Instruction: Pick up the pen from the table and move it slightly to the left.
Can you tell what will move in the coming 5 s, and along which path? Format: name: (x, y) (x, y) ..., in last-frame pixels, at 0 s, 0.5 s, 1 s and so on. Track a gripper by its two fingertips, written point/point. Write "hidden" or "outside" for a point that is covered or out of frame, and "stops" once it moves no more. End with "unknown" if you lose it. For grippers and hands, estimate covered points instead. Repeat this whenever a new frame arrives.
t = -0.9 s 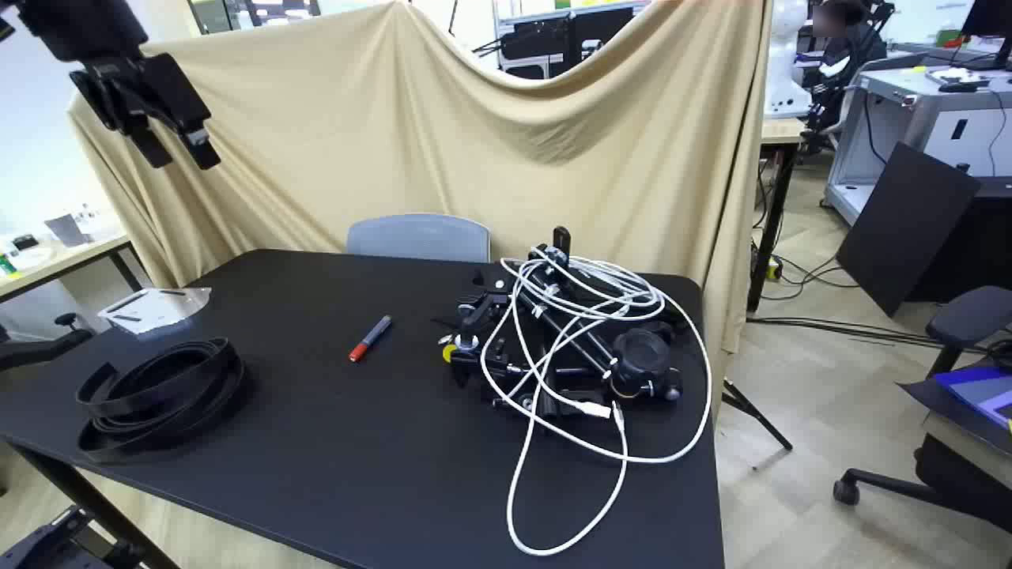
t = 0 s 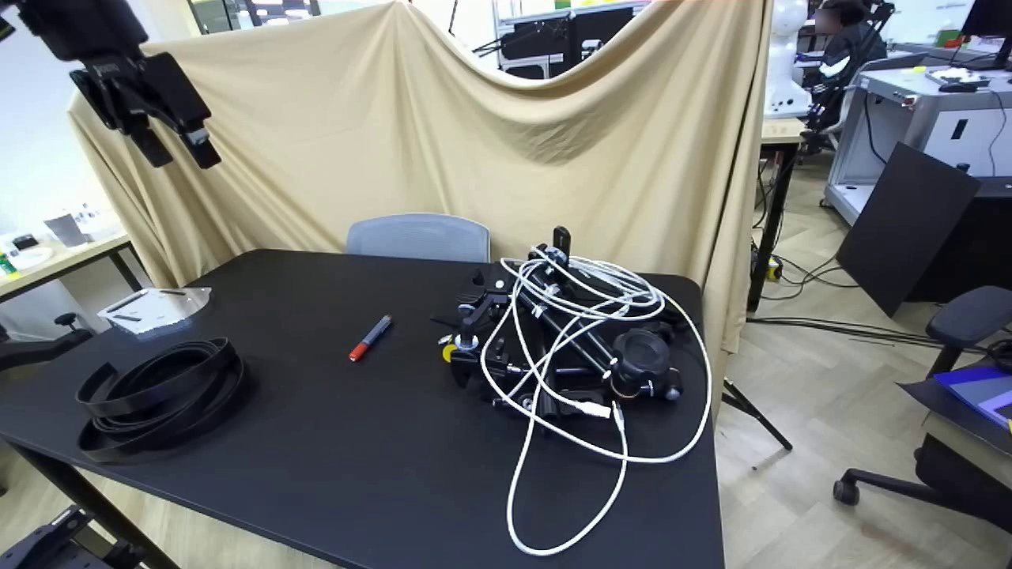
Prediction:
gripper: (211, 163)/(167, 162) (232, 177)/(189, 174) (302, 225)/(262, 216) (353, 250)/(314, 241) (351, 291)/(310, 283) (354, 296)/(312, 288) (380, 316)/(339, 312) (390, 329)/(351, 325) (386, 334)/(361, 332) (381, 337)/(372, 336) (373, 330)/(365, 329)

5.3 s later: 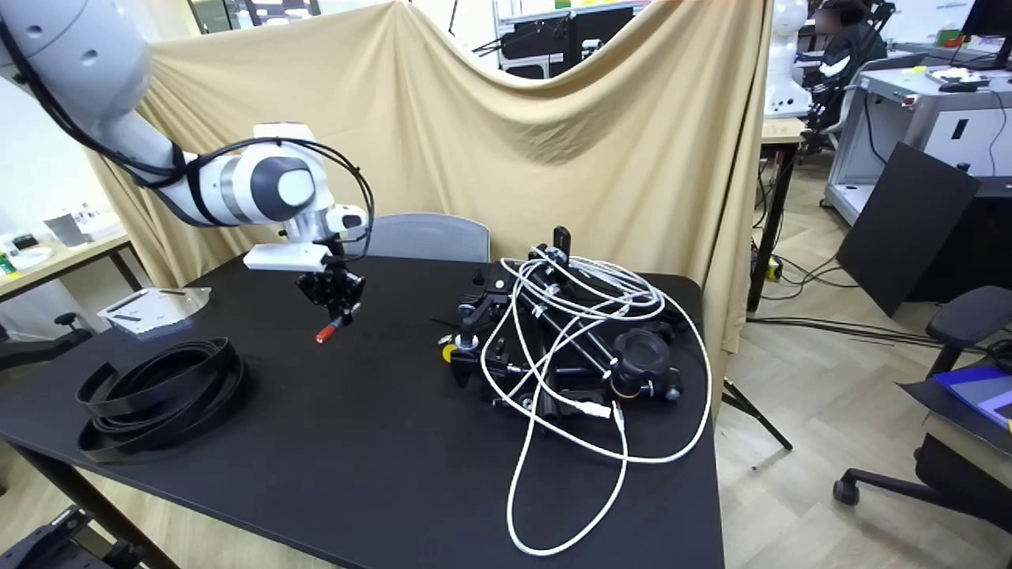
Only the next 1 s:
gray marker pen with red cap: (338, 322) (315, 341) (291, 359)
gripper: (349, 323)/(341, 322) (314, 337)/(306, 336) (301, 357)/(292, 356)

